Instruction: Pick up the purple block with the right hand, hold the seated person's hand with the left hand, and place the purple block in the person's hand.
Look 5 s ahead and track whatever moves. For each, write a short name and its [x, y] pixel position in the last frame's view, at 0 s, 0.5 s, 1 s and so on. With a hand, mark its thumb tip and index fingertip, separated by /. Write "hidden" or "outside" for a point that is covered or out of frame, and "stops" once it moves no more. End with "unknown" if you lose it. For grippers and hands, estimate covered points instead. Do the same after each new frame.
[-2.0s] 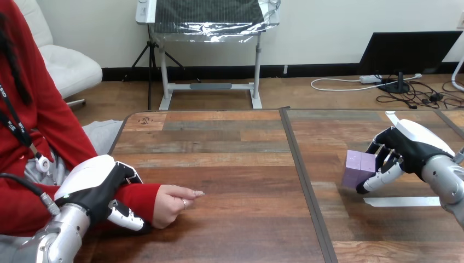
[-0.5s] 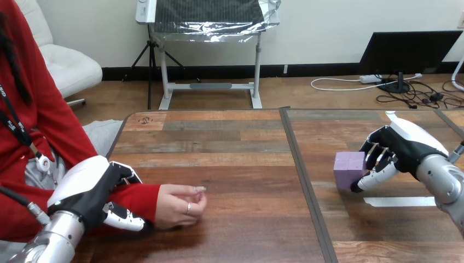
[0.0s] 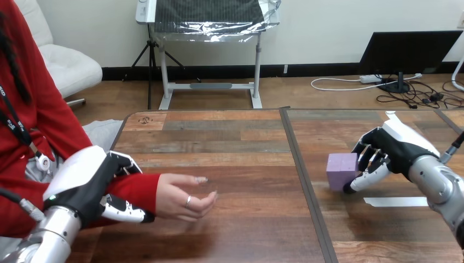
purple block: [342, 171] [336, 171] [327, 162] [318, 153] [313, 148] [311, 147] [307, 144] [298, 132] [281, 125] [268, 129] [255, 132]
left robot hand: [153, 218]/[143, 179] [154, 204]/[144, 164] [158, 194]/[147, 152] [162, 184]/[151, 141] [165, 179]/[153, 135] [165, 179]/[154, 135] [166, 179]/[154, 134] [168, 177]/[156, 133] [172, 174]/[159, 130] [173, 172]/[160, 127] [174, 169]/[161, 123]
right robot hand: [344, 190]/[351, 155] [338, 189]/[345, 155] [329, 180]/[335, 146] [320, 171]/[326, 137] [315, 166]/[320, 132] [312, 165]/[318, 131] [309, 163]/[315, 128] [299, 152]/[303, 115] [284, 146]/[284, 106] [272, 150]/[270, 109] [260, 155]/[255, 113]
person's hand: [207, 179]/[217, 193] [210, 166]/[227, 188] [215, 153]/[234, 180] [221, 140]/[242, 172] [224, 134]/[246, 170] [225, 131]/[248, 170] [226, 129]/[249, 169] [228, 126]/[252, 174] [231, 113]/[257, 176] [234, 110]/[260, 174] [237, 107]/[262, 173]

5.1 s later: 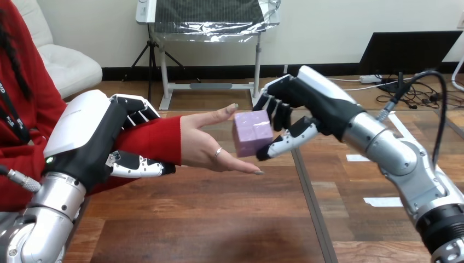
purple block: [252, 133] [243, 140] [237, 142] [235, 142] [235, 142] [234, 141] [233, 139] [233, 134] [233, 131] [228, 149] [215, 174]
left robot hand: [175, 169]/[162, 123] [176, 167]/[163, 121] [176, 167]/[163, 121] [175, 167]/[163, 121] [175, 167]/[163, 121] [176, 167]/[163, 121] [177, 167]/[164, 122] [178, 167]/[166, 120] [181, 170]/[170, 118] [195, 171]/[181, 118] [204, 166]/[187, 114]
right robot hand: [257, 155]/[252, 113] [248, 162]/[241, 119] [241, 165]/[234, 122] [239, 166]/[230, 122] [238, 165]/[230, 122] [238, 164]/[229, 122] [237, 162]/[228, 120] [238, 157]/[230, 118] [239, 154]/[236, 120] [248, 149]/[242, 134] [258, 143]/[247, 141]
person's hand: [237, 106]/[262, 172] [240, 111]/[262, 176] [241, 122]/[259, 183] [240, 127]/[257, 186] [240, 126]/[257, 187] [240, 125]/[257, 186] [240, 124]/[257, 185] [241, 121]/[259, 182] [241, 118]/[262, 177] [235, 141]/[255, 185] [219, 165]/[239, 199]

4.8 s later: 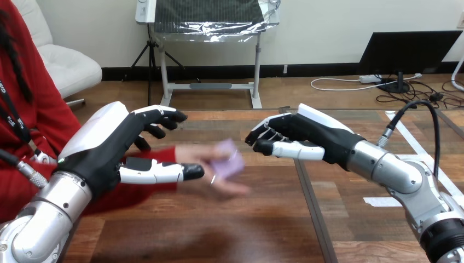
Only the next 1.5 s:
purple block: [225, 160] [199, 195] [169, 187] [163, 185]
left robot hand: [203, 171]/[187, 117] [204, 158]/[186, 109] [196, 144]/[178, 90] [163, 133]/[151, 85]
right robot hand: [254, 146]/[246, 142] [263, 138]/[249, 138] [265, 133]/[249, 132] [284, 128]/[258, 121]
person's hand: [231, 154]/[250, 190] [202, 182]/[222, 213] [167, 175]/[194, 201] [161, 172]/[185, 194]

